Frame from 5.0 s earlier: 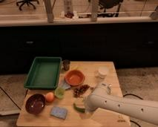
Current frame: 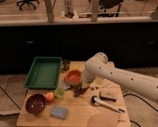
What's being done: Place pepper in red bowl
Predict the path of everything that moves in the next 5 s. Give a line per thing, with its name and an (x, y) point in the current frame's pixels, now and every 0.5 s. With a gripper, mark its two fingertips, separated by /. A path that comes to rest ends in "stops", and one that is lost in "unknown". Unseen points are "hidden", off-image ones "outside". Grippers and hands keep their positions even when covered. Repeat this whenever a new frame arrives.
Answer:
green pepper: (76, 84) (77, 83) (77, 82) (77, 81) (77, 80) (77, 79) (78, 78) (78, 77) (78, 76) (78, 75) (79, 74)
robot gripper: (81, 82)/(81, 87) (81, 81)/(82, 86) (81, 80)/(82, 85) (81, 79)/(82, 84) (82, 78)/(82, 82) (82, 77)/(83, 81) (82, 76)/(83, 80) (82, 75)/(83, 79) (82, 75)/(84, 78) (83, 74)/(84, 77) (83, 73)/(84, 76)

